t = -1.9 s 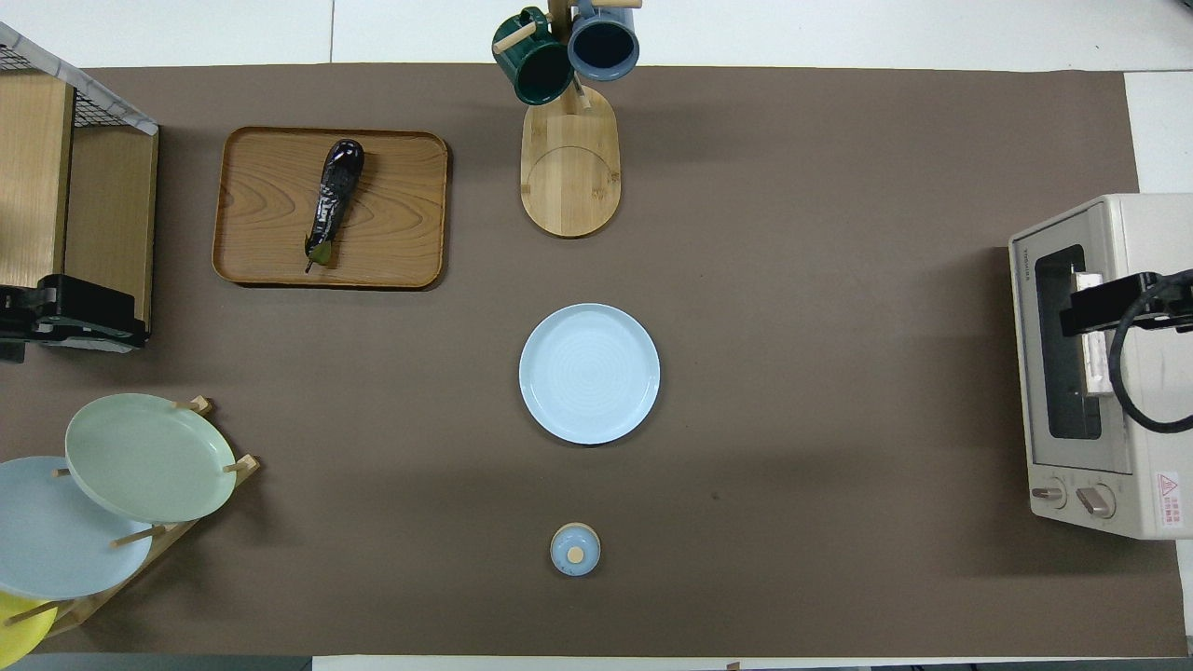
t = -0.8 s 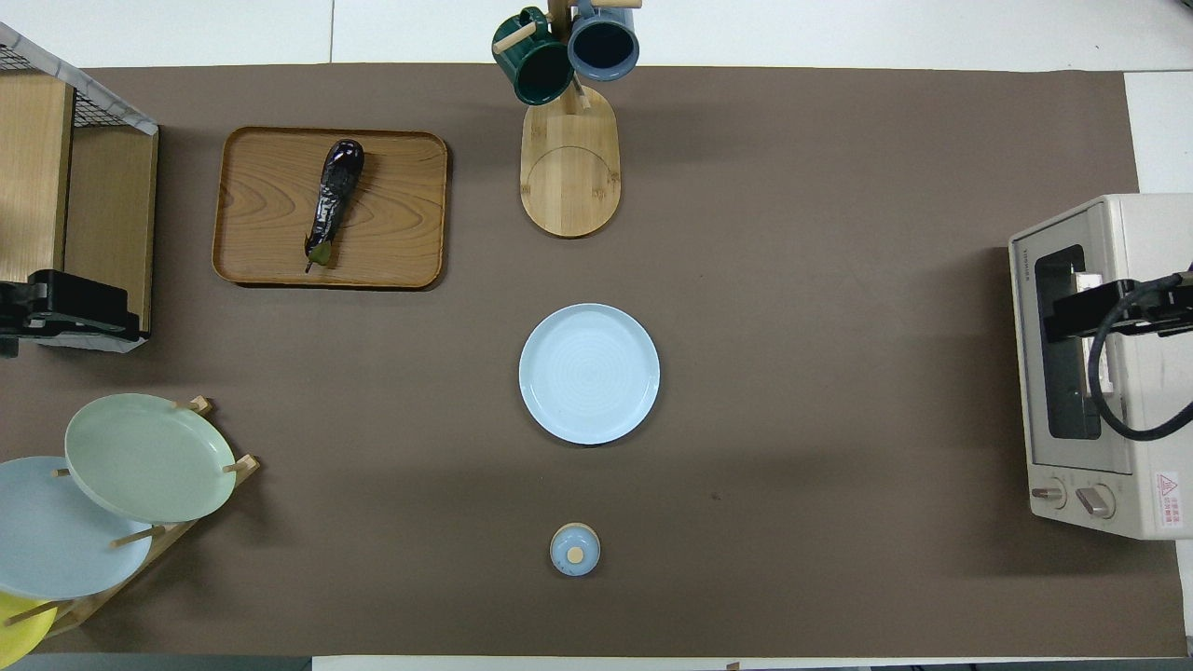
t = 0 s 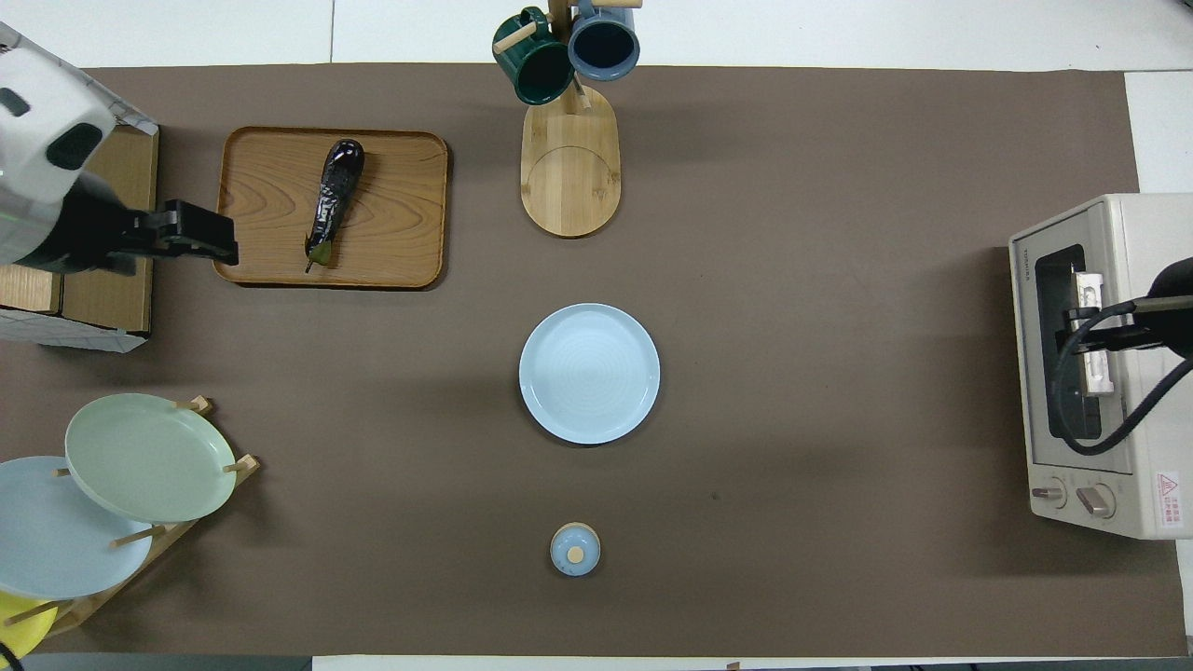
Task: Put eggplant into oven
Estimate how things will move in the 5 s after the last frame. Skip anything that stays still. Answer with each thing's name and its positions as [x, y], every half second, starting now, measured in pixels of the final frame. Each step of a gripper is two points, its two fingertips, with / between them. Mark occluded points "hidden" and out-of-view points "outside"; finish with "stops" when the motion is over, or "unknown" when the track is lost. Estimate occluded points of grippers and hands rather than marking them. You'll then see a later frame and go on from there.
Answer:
dark purple eggplant: [334, 201] [334, 201] [334, 201] [334, 201] [334, 201] [334, 201] [335, 201] [371, 217] [452, 276] [527, 339] [598, 400]
oven door with glass window: [1068, 341] [1068, 341] [1068, 341] [1068, 341] [1018, 341] [978, 347] [968, 350] stops
robot's left gripper: [276, 223]/[192, 233] [328, 197]/[257, 197] [353, 192]/[287, 185] [351, 185]/[287, 174] [353, 191]/[291, 177] [356, 197]/[311, 187] [350, 192]/[325, 187] [373, 198]/[344, 198] [515, 294]/[484, 297] [597, 378]/[569, 379] [612, 391]/[585, 392]
robot's right gripper: [1070, 341]/[1069, 341] [1112, 347]/[1111, 347] [1103, 340]/[1102, 340] [1098, 340]/[1098, 340] [1008, 342]/[1007, 341] [920, 341]/[920, 341] [888, 345]/[887, 345] [859, 346]/[858, 346] [871, 341]/[845, 336] [893, 348]/[828, 337] [893, 343]/[828, 338]

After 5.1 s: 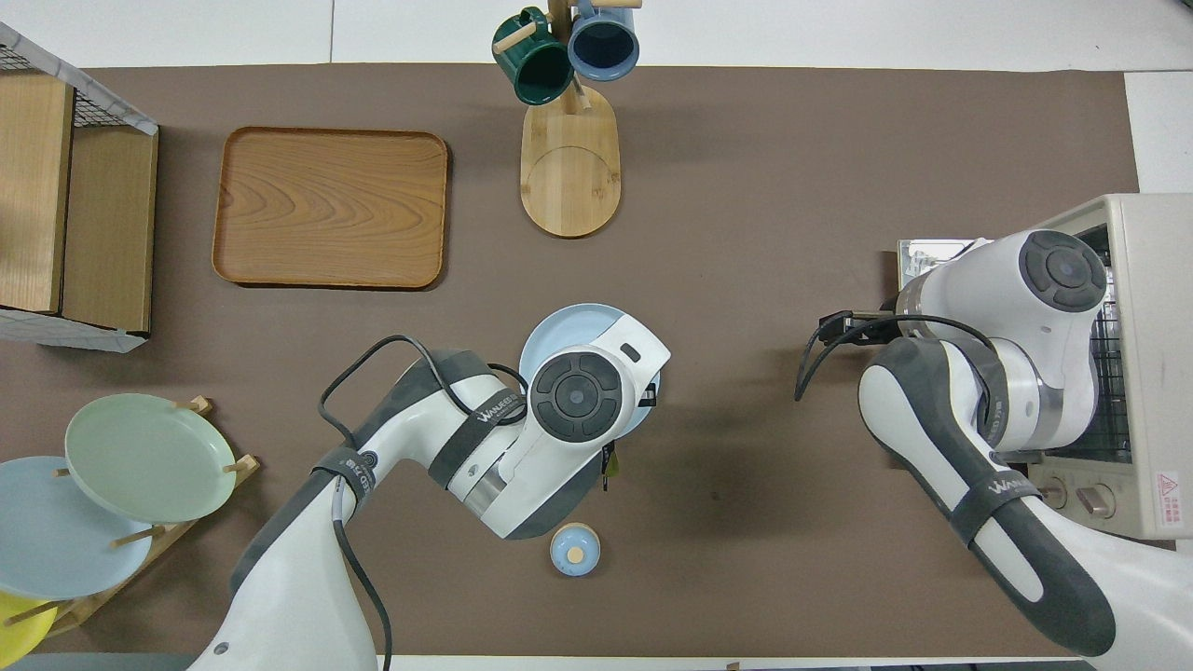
dark purple eggplant: [608, 408] [600, 402] [599, 400] [598, 399] hidden [598, 399] [598, 399] [598, 399] [605, 417] [659, 419] [732, 378]
light blue plate: [589, 373] [589, 373] [589, 373] [589, 373] [589, 373] [589, 373] [589, 373] [589, 373] [600, 391] [643, 394] [722, 364]
robot's left gripper: [612, 390]/[585, 391] [614, 369]/[548, 374] [517, 299]/[440, 307] [325, 249]/[235, 255] [253, 273]/[153, 280] [215, 317]/[104, 325] [206, 329]/[95, 339] [209, 324]/[101, 335] [187, 309]/[81, 318] [190, 324]/[83, 333] [188, 325]/[84, 336]
robot's right gripper: [892, 343]/[828, 338] [882, 345]/[817, 342] [855, 344]/[789, 346] [683, 343]/[607, 341] [558, 359]/[489, 355] [555, 381]/[489, 379] [550, 393]/[503, 393] [552, 396]/[508, 395] [537, 395]/[527, 395] [573, 397]/[572, 397] [653, 369]/[651, 370]

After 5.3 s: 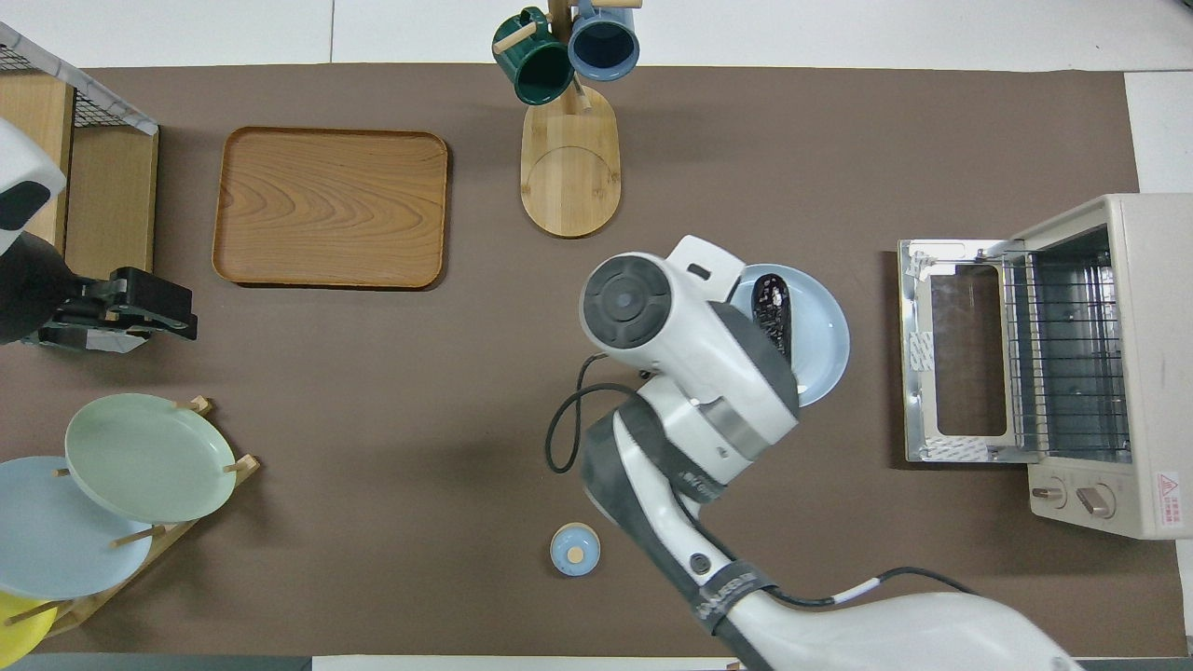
light blue plate: [777, 335] hidden hidden [1065, 326] [1069, 337] [1061, 343] hidden [1074, 347] stops
robot's right gripper: [746, 335]/[744, 335] [866, 331]/[864, 331] [959, 345]/[958, 346] [1013, 349]/[1011, 350] [1005, 367]/[1000, 369] [1002, 352]/[965, 365] [906, 341]/[906, 341] [895, 355]/[894, 355] [894, 356]/[893, 356] [887, 368]/[887, 368] [895, 360]/[895, 360]

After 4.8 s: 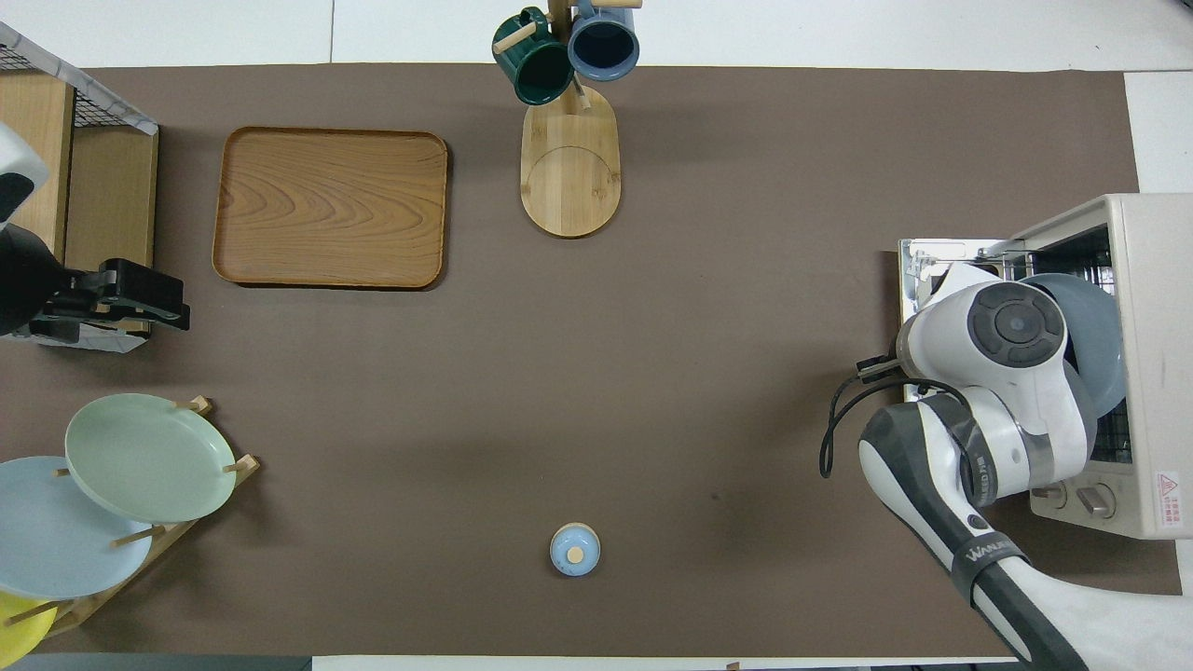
light blue plate: [1074, 347] [1074, 347] hidden [1118, 343] stops
oven door with glass window: [966, 350] [973, 349] [1068, 341] stops
robot's right gripper: [891, 362]/[890, 362] [934, 336]/[934, 336] [1083, 315]/[1082, 316] [1086, 313]/[1085, 314] [1091, 308]/[1060, 319] [1143, 287]/[1047, 312] [1160, 291]/[1063, 312] [1173, 293]/[1075, 311] [1161, 284]/[1064, 303] [1162, 292]/[1064, 310] [1162, 296]/[1064, 314]

